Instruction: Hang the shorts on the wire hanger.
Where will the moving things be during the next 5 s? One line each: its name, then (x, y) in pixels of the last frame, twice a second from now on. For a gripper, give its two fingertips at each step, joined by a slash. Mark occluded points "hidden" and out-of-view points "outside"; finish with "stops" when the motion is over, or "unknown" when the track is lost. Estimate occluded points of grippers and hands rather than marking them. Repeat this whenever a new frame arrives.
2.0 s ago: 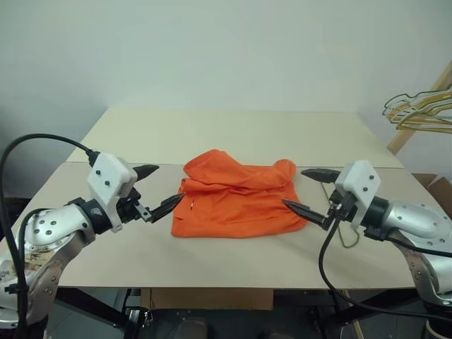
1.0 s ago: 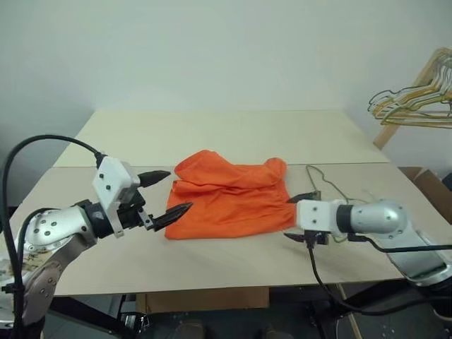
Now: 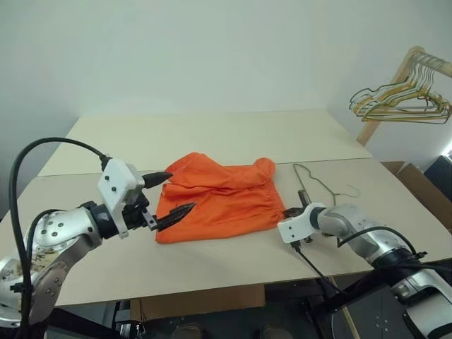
orange shorts: (218, 201) (216, 200) (215, 199) (212, 168) (209, 138) (200, 74) (205, 82) (202, 177) (196, 212) (195, 227) (194, 228)
green-gold wire hanger: (321, 198) (321, 198) (321, 198) (319, 195) (317, 192) (316, 190) (308, 188) (295, 186) (308, 191) stops
left gripper: (173, 174)/(196, 203) (170, 204)/(181, 220) (169, 224)/(172, 228) (169, 161)/(171, 164) (167, 97)/(170, 100) (147, 0)/(150, 2) (159, 37)/(162, 39) (160, 201)/(160, 205) (157, 271)/(157, 278) (155, 253)/(146, 298) (190, 170)/(203, 206)
right gripper: (282, 211)/(282, 217) (279, 210)/(279, 215) (275, 211)/(275, 215) (269, 160)/(269, 163) (263, 108)/(263, 112) (272, 23)/(272, 27) (283, 84)/(282, 88) (267, 183)/(267, 188) (268, 224)/(269, 228) (283, 216)/(287, 245) (323, 203)/(310, 215)

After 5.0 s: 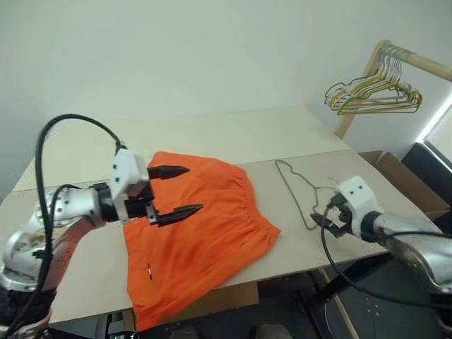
orange shorts: (194, 228) (190, 230) (189, 230) (189, 230) (184, 232) (186, 232) (186, 232) (187, 232) (187, 232) (192, 229) (193, 228)
green-gold wire hanger: (305, 191) (301, 191) (294, 181) (286, 128) (240, 154) (233, 150) (230, 144) (227, 154) (226, 172) (226, 177) (231, 181)
left gripper: (190, 170)/(203, 206) (205, 168)/(217, 204) (204, 169)/(217, 205) (202, 153)/(215, 186) (190, 128)/(203, 157) (201, 170)/(202, 201) (196, 181)/(196, 189) (191, 184)/(191, 188) (184, 192)/(184, 195) (184, 194)/(184, 198) (189, 190)/(188, 201)
right gripper: (323, 203)/(310, 215) (310, 208)/(304, 215) (307, 200)/(307, 203) (310, 167)/(310, 171) (293, 140)/(292, 143) (287, 130)/(287, 133) (287, 125)/(285, 131) (284, 138)/(282, 152) (282, 160)/(280, 188) (270, 177)/(268, 194) (270, 196)/(268, 203)

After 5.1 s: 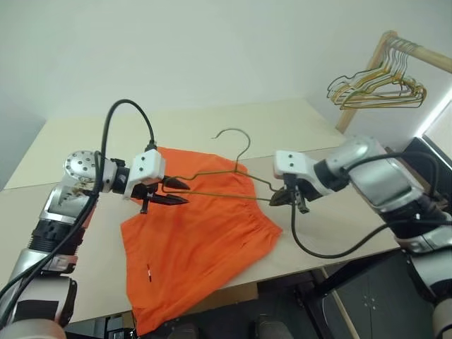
orange shorts: (193, 228) (194, 227) (194, 227) (196, 227) (196, 227) (194, 230) (191, 230) (187, 231) (188, 228) (189, 224) (182, 230)
green-gold wire hanger: (232, 182) (291, 194) (305, 215) (301, 215) (294, 215) (286, 217) (276, 209) (266, 206) (257, 194) (253, 171) (222, 162)
left gripper: (191, 189)/(189, 202) (180, 165)/(183, 195) (197, 174)/(201, 208) (193, 177)/(198, 211) (193, 178)/(198, 212) (191, 179)/(196, 213) (190, 179)/(194, 214) (187, 179)/(192, 214) (188, 176)/(193, 213) (190, 163)/(193, 200) (196, 132)/(194, 168)
right gripper: (270, 200)/(269, 205) (309, 234)/(308, 237) (314, 254)/(314, 256) (309, 255)/(308, 258) (302, 257)/(301, 259) (297, 257)/(297, 260) (286, 246)/(286, 249) (275, 241)/(275, 244) (265, 226)/(266, 229) (272, 207)/(271, 210) (266, 184)/(264, 187)

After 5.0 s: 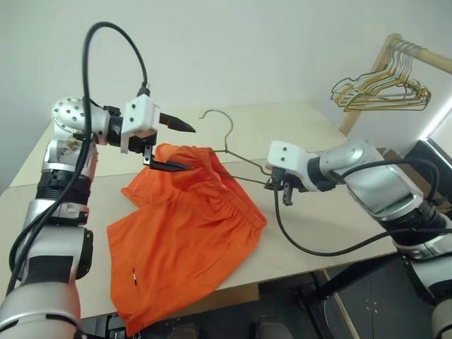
orange shorts: (182, 230) (178, 234) (175, 237) (176, 237) (177, 235) (177, 235) (178, 235) (197, 242) (206, 245) stops
green-gold wire hanger: (222, 162) (218, 167) (218, 168) (218, 167) (215, 163) (217, 162) (217, 160) (210, 184) (207, 199) stops
left gripper: (196, 132)/(194, 168) (194, 157)/(187, 186) (189, 172)/(189, 177) (187, 173)/(187, 177) (186, 176)/(186, 179) (189, 175)/(189, 179) (190, 173)/(190, 177) (178, 191)/(178, 194) (176, 202)/(176, 206) (178, 206)/(178, 210) (181, 203)/(180, 207)
right gripper: (266, 184)/(264, 187) (262, 185)/(261, 189) (262, 184)/(261, 187) (290, 169)/(280, 196) (323, 210)/(308, 227) (281, 224)/(272, 234) (251, 226)/(248, 230) (270, 221)/(269, 224) (275, 216)/(274, 220) (269, 211)/(265, 222) (267, 191)/(258, 216)

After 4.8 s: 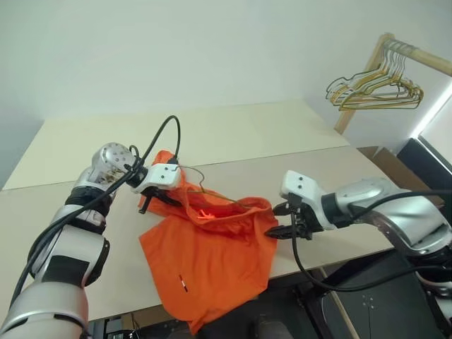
green-gold wire hanger: (209, 201) (207, 201) (208, 201) (212, 197) (218, 198) (221, 198) (224, 198) (228, 199) (236, 203) (237, 203) (228, 206)
left gripper: (182, 203)/(182, 206) (179, 204)/(179, 208) (179, 204)/(179, 208) (181, 201)/(179, 205) (172, 184)/(168, 209) (171, 189)/(170, 198) (171, 190)/(171, 194) (168, 187)/(168, 191) (166, 179)/(165, 184) (160, 173)/(161, 177) (157, 165)/(158, 170)
right gripper: (271, 211)/(264, 234) (261, 162)/(249, 190) (212, 187)/(207, 200) (206, 192)/(204, 196) (213, 192)/(211, 195) (216, 192)/(215, 196) (219, 193)/(218, 197) (224, 194)/(223, 197) (232, 200)/(232, 203) (234, 202)/(234, 206) (228, 203)/(227, 207)

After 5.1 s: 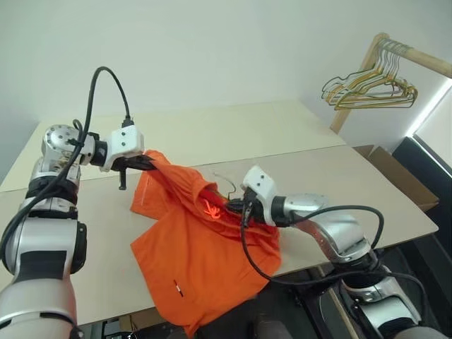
orange shorts: (203, 241) (222, 234) (234, 229) (247, 224) (247, 229) (252, 226) (253, 220) (251, 217) (249, 215) (248, 218) (248, 219)
green-gold wire hanger: (226, 207) (243, 199) (242, 182) (247, 171) (247, 175) (258, 173) (256, 165) (253, 163) (250, 166) (245, 173) (241, 174)
left gripper: (156, 163)/(157, 168) (155, 172)/(156, 176) (168, 158)/(168, 185) (197, 144)/(188, 179) (194, 156)/(183, 189) (183, 140)/(178, 174) (214, 164)/(207, 194) (209, 167)/(210, 179) (206, 170)/(208, 177) (203, 174)/(205, 179) (200, 175)/(201, 179)
right gripper: (227, 203)/(226, 207) (243, 196)/(242, 199) (239, 180)/(239, 184) (243, 164)/(242, 168) (244, 170)/(243, 172) (255, 168)/(254, 171) (252, 160)/(251, 163) (250, 163)/(249, 167) (269, 158)/(264, 176) (293, 165)/(287, 192) (294, 176)/(286, 197)

